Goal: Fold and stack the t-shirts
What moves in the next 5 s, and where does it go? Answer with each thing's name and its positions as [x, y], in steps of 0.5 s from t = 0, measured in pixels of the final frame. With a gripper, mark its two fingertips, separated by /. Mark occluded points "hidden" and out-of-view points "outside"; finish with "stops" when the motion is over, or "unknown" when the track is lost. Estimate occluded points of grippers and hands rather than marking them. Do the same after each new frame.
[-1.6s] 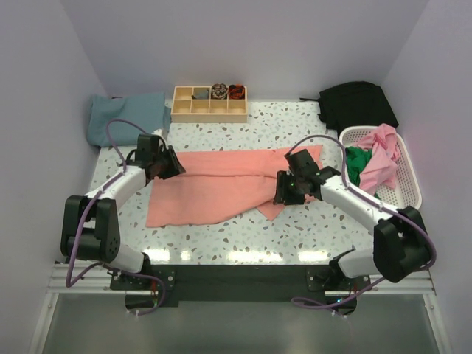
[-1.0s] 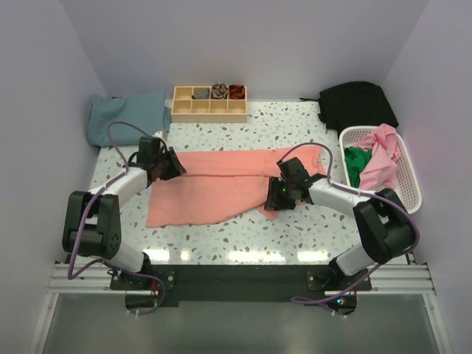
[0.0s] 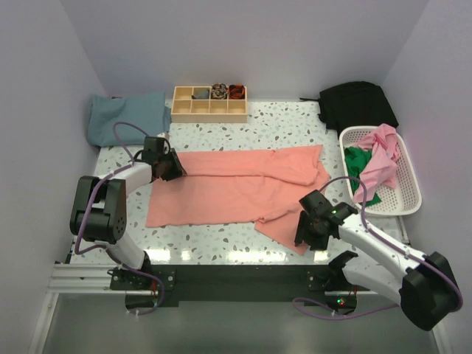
robot's right gripper: [296, 244]/[309, 248] [291, 223]/[305, 227] [285, 232]/[298, 237] [303, 247]/[318, 254] [295, 174]/[316, 180] [276, 158]/[294, 159] [271, 155]/[287, 155] [274, 157]/[285, 157] [280, 159]/[280, 159] [276, 155]/[288, 155] [279, 160]/[281, 160]

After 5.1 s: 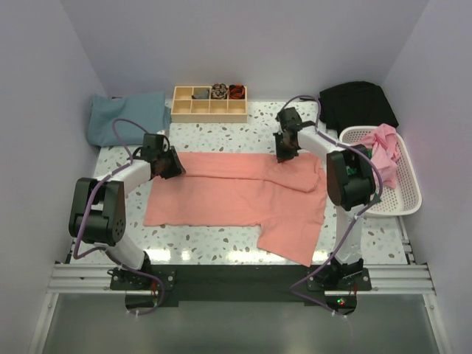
robot's left gripper: [180, 173]/[185, 171] [172, 176]/[192, 168] [172, 175]/[192, 167] [172, 175]/[193, 167] [172, 174]/[192, 166] [172, 174]/[192, 166] [173, 175]/[193, 167] stops
robot's right gripper: [280, 161]/[280, 161] [280, 164]/[280, 164] [265, 206]/[275, 205] [291, 173]/[310, 174] [292, 175]/[310, 176] [295, 194]/[313, 195] [296, 191]/[315, 193] [299, 187]/[311, 190] [304, 190]/[307, 190] [308, 190]/[308, 190] [297, 215]/[303, 217]

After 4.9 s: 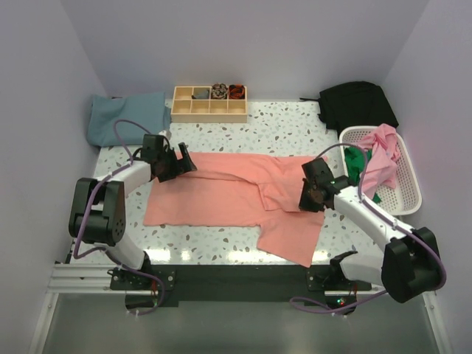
salmon pink t-shirt: [240, 198] [240, 198] [241, 197] [245, 188] [245, 183] stops
robot's left gripper: [176, 176]/[196, 168] [176, 176]/[196, 169] [173, 176]/[193, 169] [164, 175]/[184, 166] [164, 175]/[184, 166] [167, 175]/[188, 167] [168, 177]/[188, 169] [167, 176]/[187, 168] [167, 175]/[187, 167] [156, 167]/[178, 158] [167, 166]/[187, 157]
robot's right gripper: [302, 208]/[302, 208] [305, 193]/[321, 197] [300, 174]/[310, 176] [310, 152]/[323, 157] [310, 142]/[327, 148] [309, 160]/[318, 164] [314, 160]/[314, 160] [318, 141]/[318, 141] [317, 137]/[324, 140] [314, 126]/[329, 133] [294, 152]/[307, 157]

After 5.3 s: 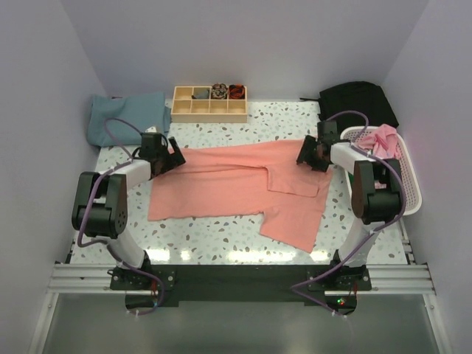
salmon pink t-shirt: [244, 187] [240, 189] [240, 188] [240, 188] [240, 188] [240, 188] [241, 188] [241, 186] [241, 183] [240, 178] [241, 174]
robot's left gripper: [163, 169]/[183, 160] [162, 161]/[182, 152] [153, 183]/[175, 172] [137, 211]/[157, 195] [147, 212]/[162, 199] [157, 210]/[158, 209] [158, 210]/[159, 210] [159, 211]/[159, 210] [155, 199]/[155, 199] [152, 197]/[153, 197] [153, 190]/[154, 190]
robot's right gripper: [299, 163]/[313, 169] [307, 165]/[322, 171] [297, 195]/[314, 201] [293, 226]/[311, 233] [296, 232]/[312, 239] [296, 248]/[312, 254] [298, 251]/[304, 254] [299, 241]/[299, 241] [306, 214]/[306, 214] [315, 198]/[315, 198] [320, 183]/[320, 183]

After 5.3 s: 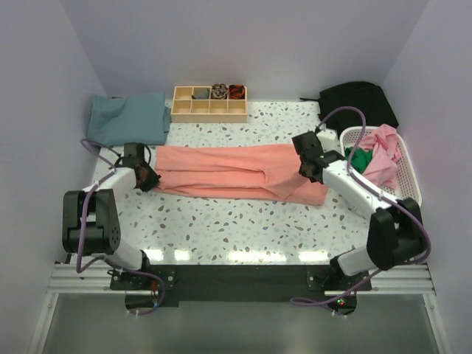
robot's left gripper: [156, 185]/[157, 184] [147, 178]/[162, 166] [168, 165]/[182, 156] [181, 173]/[194, 165] [180, 172]/[193, 165] [179, 170]/[193, 163] [179, 171]/[193, 164] [182, 170]/[195, 163] [176, 172]/[191, 164] [159, 172]/[177, 163] [157, 185]/[175, 175]
robot's right gripper: [313, 171]/[313, 171] [312, 153]/[328, 158] [296, 169]/[310, 173] [282, 186]/[294, 192] [279, 185]/[289, 191] [284, 189]/[284, 189] [280, 160]/[280, 160] [275, 145]/[284, 148] [288, 160]/[300, 162] [284, 174]/[295, 177] [281, 175]/[292, 178]

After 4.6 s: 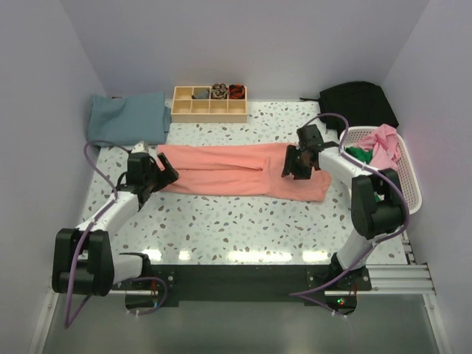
robot's left gripper: [159, 183]/[177, 173] [157, 181]/[175, 171] [157, 186]/[175, 176] [152, 195]/[169, 183] [157, 185]/[176, 173] [154, 193]/[172, 179] [149, 203]/[167, 187] [145, 187]/[164, 171] [167, 169]/[185, 156] [166, 188]/[185, 175] [166, 193]/[185, 180]
robot's right gripper: [283, 175]/[294, 178] [281, 176]/[292, 178] [283, 178]/[293, 180] [285, 180]/[296, 182] [285, 180]/[296, 182] [285, 178]/[296, 181] [288, 176]/[299, 178] [295, 171]/[307, 173] stops

